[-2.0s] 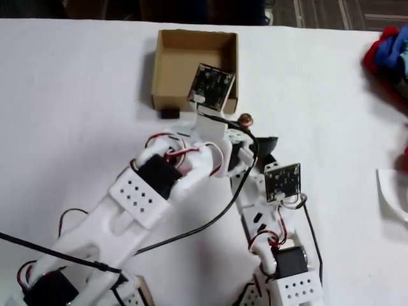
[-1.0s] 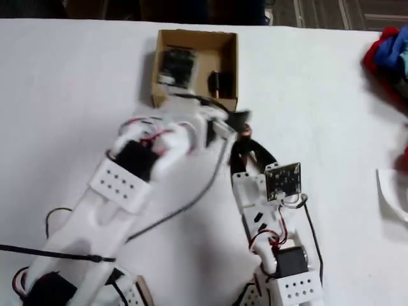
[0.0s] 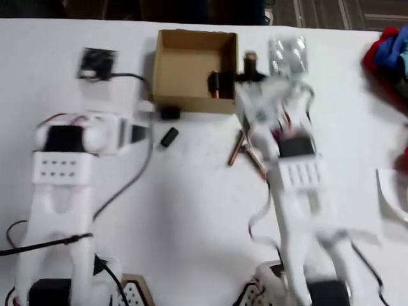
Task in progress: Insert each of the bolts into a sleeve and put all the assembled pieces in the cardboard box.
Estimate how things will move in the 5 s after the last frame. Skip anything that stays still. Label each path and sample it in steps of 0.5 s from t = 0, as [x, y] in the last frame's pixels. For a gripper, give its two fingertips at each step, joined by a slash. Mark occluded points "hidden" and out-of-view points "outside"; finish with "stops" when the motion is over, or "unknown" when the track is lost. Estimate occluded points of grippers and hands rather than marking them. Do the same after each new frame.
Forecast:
copper-coloured bolt: [250, 69] [215, 46] [210, 66] [208, 74] hidden [189, 85] hidden hidden hidden hidden hidden
black sleeve: [250, 69] hidden [209, 68] [208, 73] hidden [189, 84] hidden hidden hidden hidden hidden
left gripper: [115, 135]/[147, 133] [66, 155]/[97, 150] [71, 165]/[101, 159] [71, 167]/[101, 161] stops
right gripper: [243, 75]/[257, 73] [211, 51]/[221, 50] [206, 69]/[215, 67] [203, 76]/[213, 74] [202, 75]/[216, 73] [203, 74]/[219, 73] [175, 85]/[189, 81] [178, 86]/[192, 82] [188, 83]/[202, 79] [202, 77]/[217, 73] [197, 84]/[211, 80]

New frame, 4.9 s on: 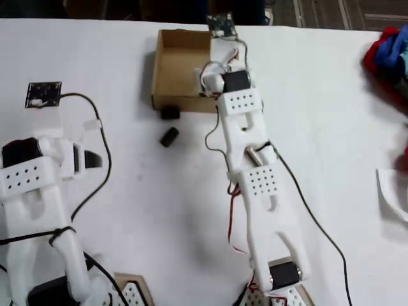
left gripper: [71, 168]/[102, 162] [63, 171]/[94, 164] [31, 183]/[59, 173] [26, 187]/[54, 175] [27, 193]/[55, 182] stops
right gripper: [204, 80]/[219, 76] [171, 103]/[184, 96] [162, 136]/[170, 124] [166, 143]/[169, 128] [166, 143]/[168, 129] [168, 144]/[170, 129] [165, 140]/[172, 127] [163, 141]/[174, 130] [168, 143]/[180, 134] [167, 143]/[178, 134] [164, 140]/[175, 131]

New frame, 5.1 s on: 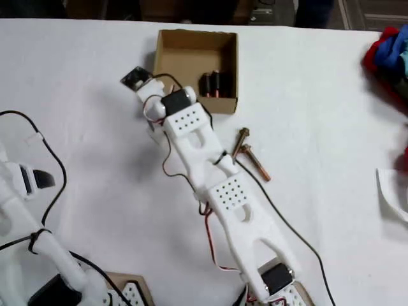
left gripper: [26, 193]/[54, 182] [26, 193]/[54, 182] [26, 193]/[54, 182] [26, 193]/[54, 182] [38, 192]/[67, 183] [60, 190]/[89, 184] [71, 189]/[100, 184] [74, 188]/[103, 185] [121, 172]/[149, 176] [173, 155]/[198, 163] [216, 138]/[236, 147]
right gripper: [163, 139]/[175, 130] [163, 132]/[172, 127] [172, 133]/[182, 129] [183, 135]/[192, 130] [208, 152]/[218, 148] [221, 175]/[231, 170] [221, 183]/[230, 179] [221, 185]/[230, 180] [267, 181]/[278, 180] [307, 184]/[318, 187] [319, 200]/[331, 204]

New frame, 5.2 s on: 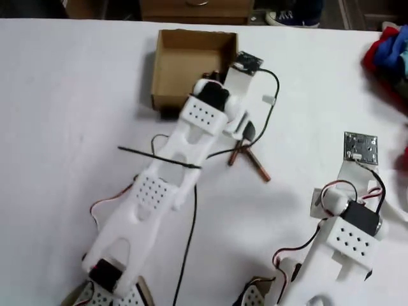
black sleeve: hidden hidden hidden hidden hidden hidden hidden [277, 176] [248, 147] [217, 114] [209, 107]
copper-coloured bolt: [238, 147] [235, 146] hidden hidden hidden [166, 187] [166, 186] [167, 158] hidden [199, 76] [199, 75]
left gripper: [233, 131]/[252, 140] [233, 140]/[243, 145] [215, 138]/[222, 141] [180, 168]/[187, 172] [175, 173]/[182, 176] [170, 177]/[177, 180] [168, 177]/[175, 180] [167, 148]/[175, 150] [163, 105]/[172, 107] [187, 71]/[197, 74] [194, 66]/[205, 69]
right gripper: [324, 207]/[335, 211] [324, 205]/[335, 210] [324, 205]/[335, 210] [321, 202]/[333, 207] [316, 198]/[327, 202] [310, 194]/[322, 197] [308, 193]/[319, 195] [286, 185]/[297, 185] [242, 150]/[254, 148] [211, 116]/[223, 113] [204, 109]/[216, 106]

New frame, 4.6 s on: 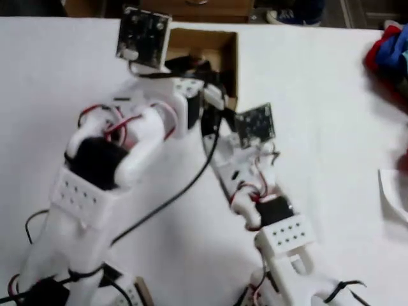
black sleeve: [211, 108] [209, 107] [209, 107] hidden hidden hidden hidden hidden hidden hidden [233, 85]
copper-coloured bolt: [199, 76] [200, 75] [205, 80] [210, 81] [214, 81] [212, 82] [206, 84] [207, 85] [208, 93] hidden [233, 84]
left gripper: [194, 64]/[204, 68] [194, 66]/[205, 69] [199, 71]/[210, 74] [204, 72]/[215, 76] [209, 72]/[220, 76] [207, 73]/[218, 76] [199, 75]/[210, 79] [201, 76]/[212, 80] [201, 85]/[216, 89] [198, 81]/[225, 87] [121, 96]/[149, 98]
right gripper: [205, 110]/[217, 107] [203, 109]/[215, 106] [203, 109]/[216, 106] [204, 111]/[216, 107] [204, 111]/[216, 108] [203, 112]/[216, 108] [202, 113]/[214, 110] [203, 110]/[215, 107] [203, 109]/[215, 106] [203, 109]/[215, 105] [222, 93]/[235, 90]

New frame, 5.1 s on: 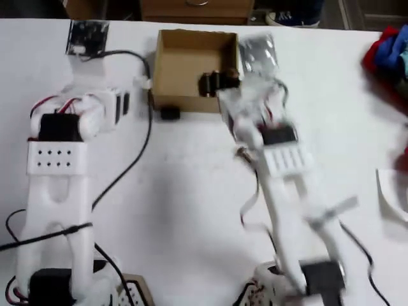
black sleeve: [233, 85] hidden [195, 66] [188, 75] [188, 76] hidden hidden hidden [196, 83] stops
copper-coloured bolt: [233, 84] hidden [195, 66] [188, 75] [188, 76] hidden hidden hidden [197, 85] stops
left gripper: [102, 101]/[129, 101] [80, 145]/[103, 145] [83, 153]/[106, 149] stops
right gripper: [227, 89]/[240, 86] [204, 54]/[214, 52] [191, 70]/[200, 68] [184, 78]/[193, 76] [185, 80]/[195, 77] [190, 79]/[203, 76] [193, 83]/[206, 78] [180, 103]/[190, 94] [167, 124]/[173, 110] [170, 128]/[171, 113] [169, 123]/[170, 109]

